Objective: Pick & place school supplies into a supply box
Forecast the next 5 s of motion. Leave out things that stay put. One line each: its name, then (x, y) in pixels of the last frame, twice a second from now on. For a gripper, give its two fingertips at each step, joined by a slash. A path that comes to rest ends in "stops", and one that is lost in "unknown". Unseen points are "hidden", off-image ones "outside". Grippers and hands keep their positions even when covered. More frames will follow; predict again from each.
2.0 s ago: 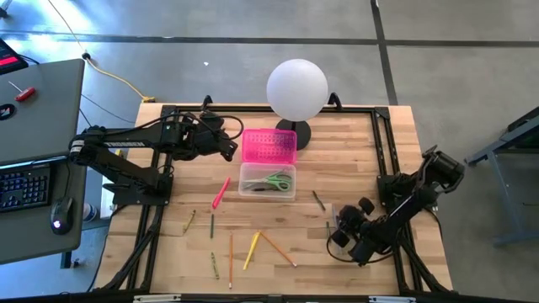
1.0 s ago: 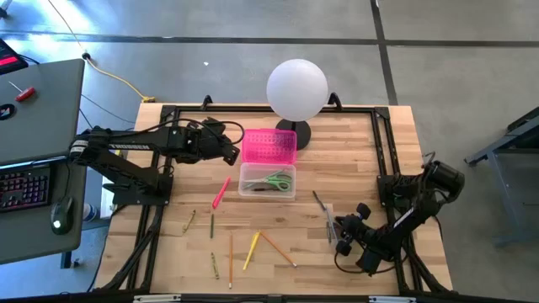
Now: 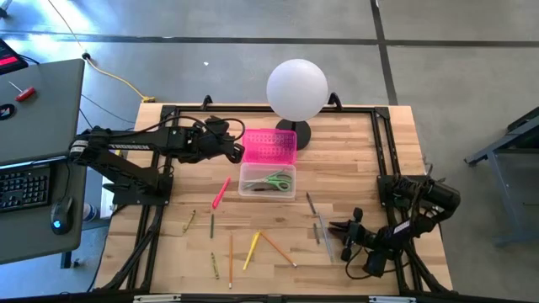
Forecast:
black pen: (344, 225) (341, 223) (315, 194) (272, 173) (268, 171) stops
robot's left gripper: (229, 134)/(235, 137) (229, 133)/(235, 137) (234, 132)/(240, 136) (234, 134)/(240, 139) (233, 138)/(238, 143) (229, 139)/(234, 144) (209, 162)/(215, 167) (226, 184)/(231, 189) (218, 178)/(223, 182) (222, 184)/(227, 187) (223, 185)/(228, 188)
robot's right gripper: (329, 228)/(330, 224) (324, 226)/(325, 222) (296, 198)/(298, 193) (256, 178)/(256, 174) (250, 170)/(251, 164) (272, 180)/(272, 173) (313, 172)/(316, 166) (316, 178)/(318, 173) stops

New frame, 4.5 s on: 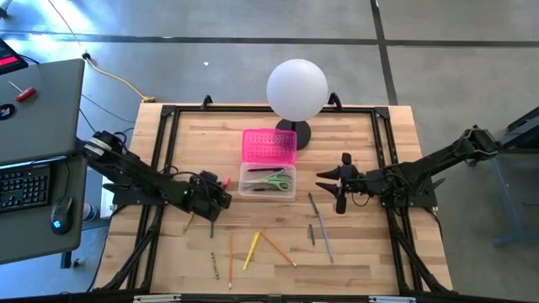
pink marker: (221, 193) (221, 193) (221, 193) (222, 191) (222, 189) (222, 187) hidden (270, 174) (271, 176) stops
robot's left gripper: (222, 184)/(227, 187) (223, 185)/(228, 188) (222, 183)/(228, 186) (223, 181)/(229, 183) (226, 181)/(227, 182) (234, 175)/(235, 176) (266, 171)/(268, 173) (284, 173)/(285, 177) (285, 169)/(287, 175) (278, 163)/(280, 170) (255, 143)/(259, 149)

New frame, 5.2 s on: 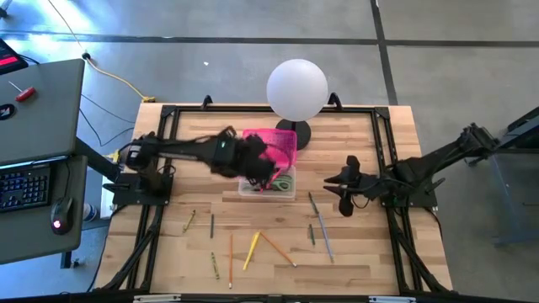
robot's left gripper: (246, 147)/(251, 153) (209, 180)/(215, 184) (193, 207)/(198, 211) (192, 222)/(197, 226) (192, 214)/(197, 217) (190, 214)/(195, 218) (195, 211)/(196, 212) (206, 200)/(207, 200) (230, 180)/(231, 180) (262, 171)/(263, 172) (261, 170)/(262, 172)

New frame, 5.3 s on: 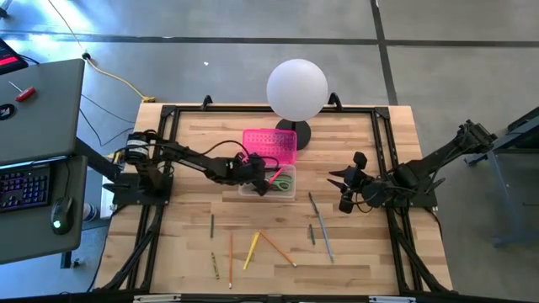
dark gray crayon: (313, 203) (313, 203) (313, 203) (313, 203) (313, 203) (314, 203) (315, 202) (299, 199) (271, 196) (258, 184) (257, 177)
robot's left gripper: (262, 171)/(264, 173) (262, 166)/(265, 169) (276, 154)/(280, 158) (275, 154)/(279, 159) (275, 154)/(279, 159) (275, 154)/(279, 159) (275, 154)/(278, 159) (265, 147)/(266, 149) (257, 143)/(259, 145) stops
robot's right gripper: (327, 179)/(329, 174) (324, 184)/(326, 179) (315, 193)/(317, 189) (309, 198)/(312, 195) (311, 196)/(313, 193) (311, 199)/(313, 196) (313, 196)/(313, 196) (308, 203)/(308, 202) (275, 194)/(275, 193) (261, 177)/(261, 176) (261, 173)/(261, 169)

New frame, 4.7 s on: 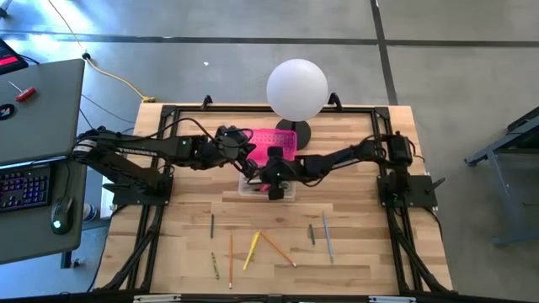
robot's left gripper: (255, 145)/(256, 146) (246, 158)/(246, 159) (226, 208)/(228, 210) (205, 220)/(206, 221) (202, 221)/(205, 223) (207, 217)/(210, 219) (206, 219)/(212, 221) (207, 219)/(214, 221) (209, 219)/(215, 220) stops
robot's right gripper: (261, 173)/(261, 171) (264, 173)/(264, 169) (277, 173)/(277, 169) (280, 174)/(280, 170) (281, 175)/(282, 170) (281, 175)/(282, 170) (288, 180)/(288, 175) (279, 171)/(279, 166) (278, 176)/(278, 171) (274, 174)/(275, 169) (271, 177)/(271, 172)

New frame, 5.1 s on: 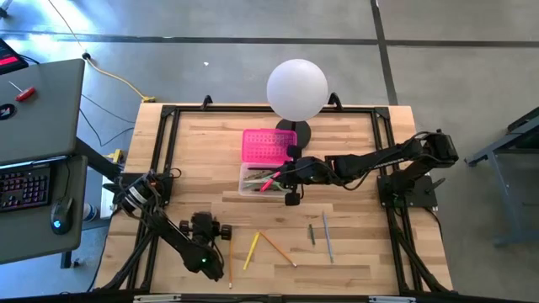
dark green crayon: hidden hidden hidden (269, 210) (268, 217) (264, 228) stops
robot's left gripper: (210, 216)/(216, 217) (213, 215)/(214, 215) (239, 200)/(239, 200) (272, 172)/(272, 172) (267, 165)/(267, 165) (273, 159)/(274, 160) (277, 155)/(279, 158) (274, 163)/(275, 163) stops
robot's right gripper: (271, 177)/(271, 172) (271, 179)/(271, 174) (285, 224)/(283, 219) (297, 241)/(295, 236) (305, 232)/(303, 227) (292, 237)/(291, 232) (291, 242)/(291, 237) (320, 230)/(321, 226) (324, 225)/(326, 221) (322, 218)/(324, 214) (319, 209)/(320, 207)

